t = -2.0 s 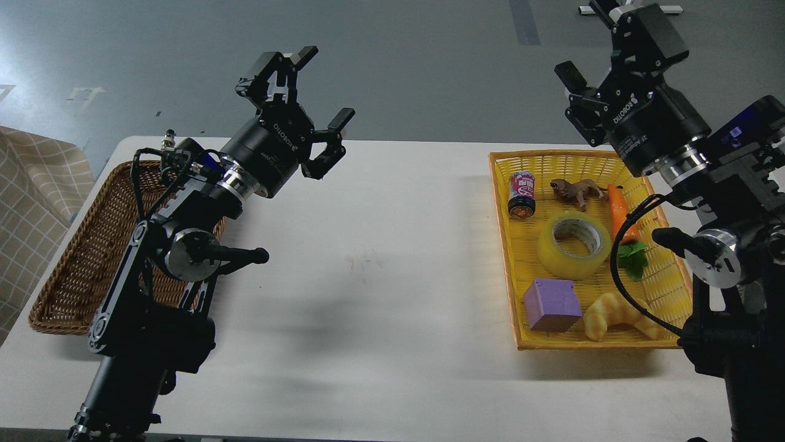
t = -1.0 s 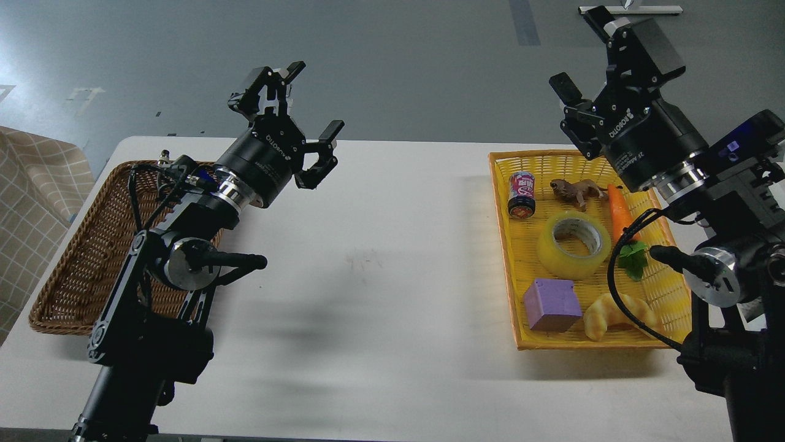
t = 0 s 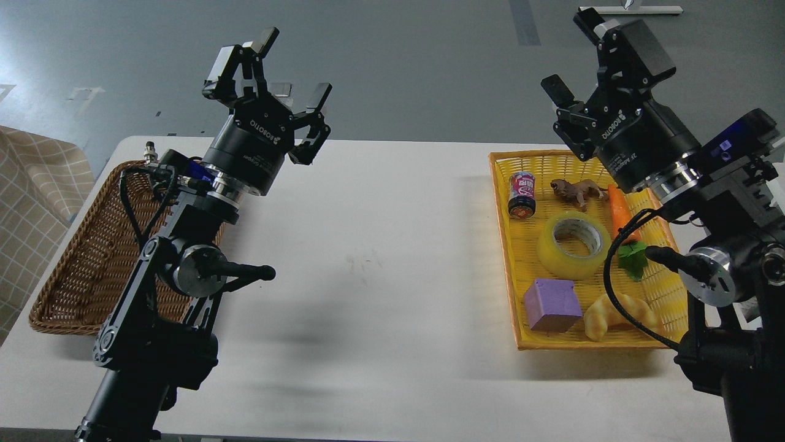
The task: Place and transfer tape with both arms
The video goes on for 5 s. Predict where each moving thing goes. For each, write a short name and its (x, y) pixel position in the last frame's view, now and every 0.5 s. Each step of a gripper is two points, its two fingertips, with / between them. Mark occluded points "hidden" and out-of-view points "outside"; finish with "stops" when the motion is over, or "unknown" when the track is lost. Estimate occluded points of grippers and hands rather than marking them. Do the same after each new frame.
robot's left gripper: (273, 32)/(322, 83) (274, 36)/(325, 85) (302, 49)/(345, 99) (293, 47)/(335, 97) (302, 37)/(337, 88) (299, 30)/(334, 82) (298, 7)/(336, 61) (293, 9)/(332, 63) (306, 22)/(345, 77) stops
robot's right gripper: (584, 12)/(549, 74) outside/(562, 58) outside/(565, 55) outside/(576, 45) outside/(576, 54) outside/(595, 39) outside/(621, 18) outside/(599, 35) (652, 1)/(593, 58) (635, 23)/(619, 74) (613, 113)/(656, 130)

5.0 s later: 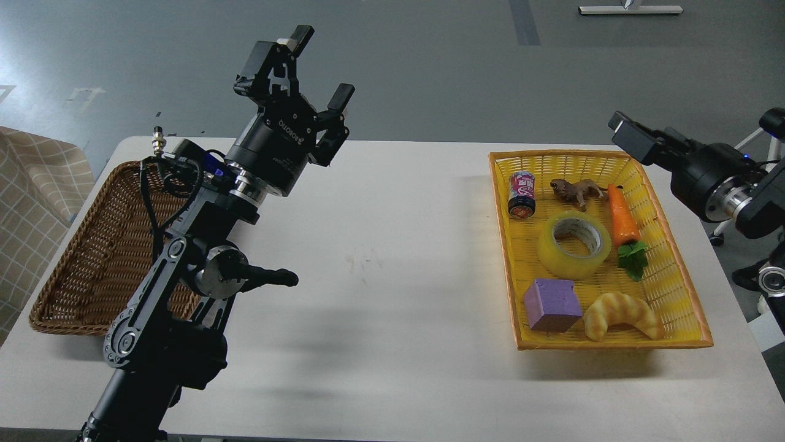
robot's left gripper: (306, 29)/(345, 82) (304, 27)/(344, 80) (302, 24)/(343, 78) (298, 27)/(339, 80) (300, 36)/(340, 88) (299, 41)/(338, 93) stops
robot's right gripper: (613, 115)/(657, 131) (619, 110)/(670, 121) (608, 132)/(660, 136) (589, 164)/(641, 163) (583, 202)/(632, 204) (575, 227)/(620, 229) (577, 236)/(621, 238) (584, 232)/(625, 234) (583, 231)/(618, 233) (582, 235)/(608, 237) (586, 238)/(610, 240)

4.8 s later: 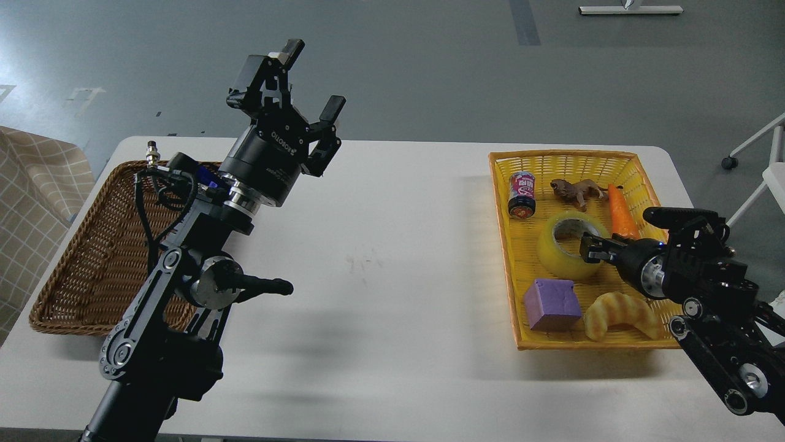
yellow tape roll: (574, 246) (574, 246) (575, 246) (577, 247) (589, 239) (596, 215) (554, 170) (444, 172) (406, 224) (400, 243) (404, 250)
robot's left gripper: (297, 42)/(336, 94) (297, 40)/(337, 92) (297, 35)/(337, 87) (296, 35)/(337, 87) (295, 34)/(336, 86) (293, 34)/(334, 87) (290, 34)/(332, 86) (287, 33)/(330, 85) (279, 22)/(326, 75) stops
robot's right gripper: (583, 237)/(609, 239) (585, 240)/(607, 242) (585, 243)/(604, 244) (597, 245)/(600, 245) (601, 241)/(603, 241) (620, 221)/(620, 221) (600, 135)/(600, 135) (461, 164)/(461, 164) (414, 223)/(414, 223) (425, 232)/(425, 232) (429, 235)/(429, 235)

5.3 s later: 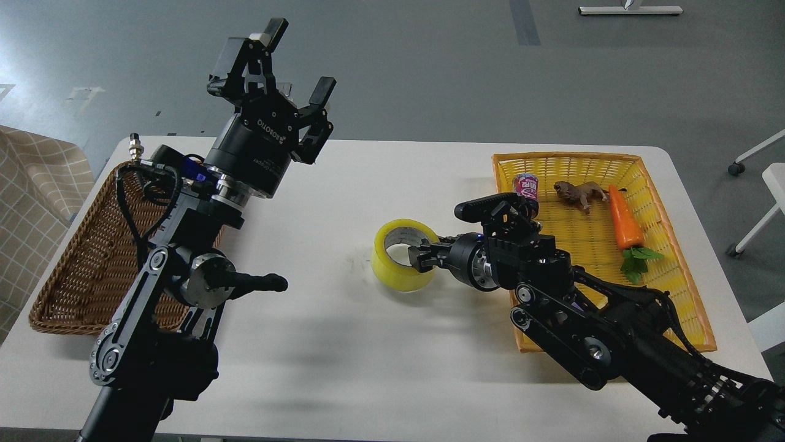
robot's left gripper: (280, 22)/(326, 75) (280, 21)/(326, 75) (279, 24)/(325, 78) (266, 18)/(315, 70) (285, 21)/(329, 76) (304, 12)/(342, 69) (400, 99)/(365, 114) (419, 178)/(372, 167) (407, 221)/(364, 205) (432, 240)/(390, 221) (424, 244)/(382, 225)
robot's right gripper: (425, 244)/(425, 244) (407, 253)/(444, 246) (406, 186)/(450, 190) (457, 93)/(490, 118) outside/(560, 60) outside/(552, 38) outside/(555, 21) outside/(566, 16) outside/(571, 2) outside/(579, 6) outside/(592, 7)

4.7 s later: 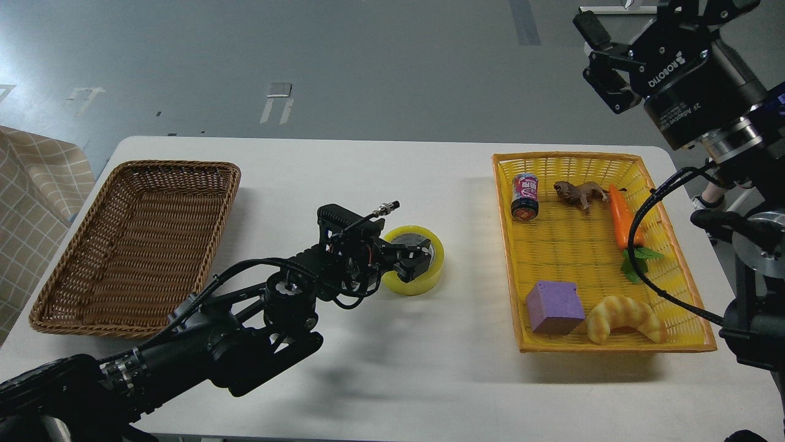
yellow tape roll: (411, 260) (411, 260) (411, 260) (411, 260) (411, 260) (408, 260) (407, 258) (422, 250) (407, 212) (324, 166) (193, 162)
robot's left gripper: (431, 244)/(389, 225) (421, 244)/(379, 226) (416, 242)/(376, 224) (412, 246)/(372, 229) (409, 242)/(381, 230) (397, 242)/(381, 235) (396, 240)/(389, 237) (406, 238)/(406, 238) (391, 192)/(391, 192) (318, 144)/(318, 144) (174, 137)/(174, 137)
robot's right gripper: outside/(582, 9) outside/(597, 7) outside/(604, 9) outside/(609, 13) outside/(608, 24) outside/(606, 39) outside/(610, 53) outside/(616, 57) outside/(616, 49) outside/(614, 34) outside

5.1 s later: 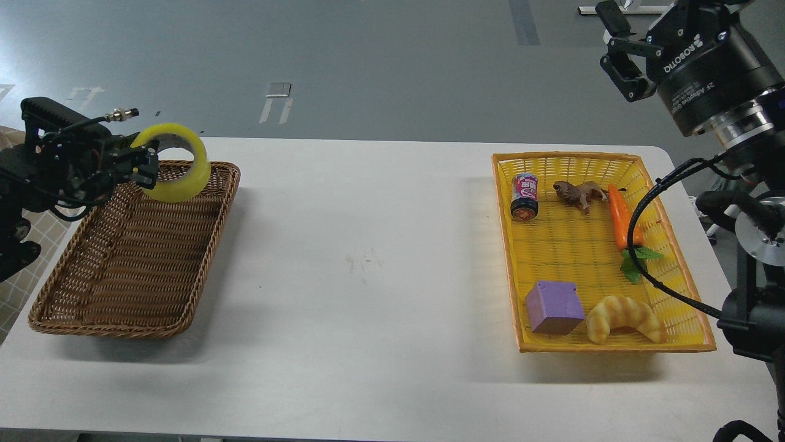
yellow tape roll: (171, 163) (142, 205) (143, 230) (156, 232) (158, 234) (158, 235) (158, 235) (158, 235) (158, 235) hidden hidden
robot's left gripper: (155, 140)/(155, 140) (110, 199)/(110, 199) (122, 215)/(122, 215) (150, 219)/(109, 209) (171, 182)/(125, 179) (173, 124)/(138, 133) outside outside outside outside/(317, 53) (283, 2)/(325, 62)
robot's right gripper: outside outside outside outside/(600, 0) outside/(598, 11) outside/(615, 18) outside/(636, 25) outside/(633, 21) outside/(562, 16) outside/(502, 38) outside/(507, 57)

